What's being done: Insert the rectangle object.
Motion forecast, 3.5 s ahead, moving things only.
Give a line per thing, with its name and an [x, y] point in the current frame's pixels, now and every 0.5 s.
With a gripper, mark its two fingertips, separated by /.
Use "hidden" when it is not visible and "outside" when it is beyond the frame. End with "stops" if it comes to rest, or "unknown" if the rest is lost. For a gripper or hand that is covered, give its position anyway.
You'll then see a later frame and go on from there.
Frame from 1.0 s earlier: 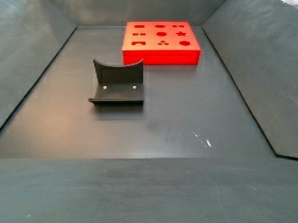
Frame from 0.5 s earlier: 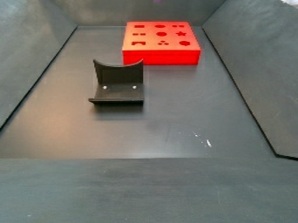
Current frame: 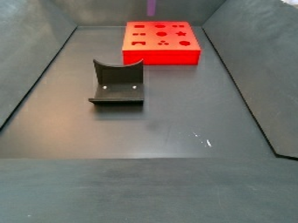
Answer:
purple rectangular peg: [151, 7] [150, 8] [144, 10] [140, 12] [138, 13] [137, 14] [137, 17] [138, 19]
robot gripper: outside outside outside [142, 5]/[138, 3] [139, 6]/[137, 5] [137, 9]/[137, 7] [137, 13]/[137, 11] [138, 17]/[138, 15]

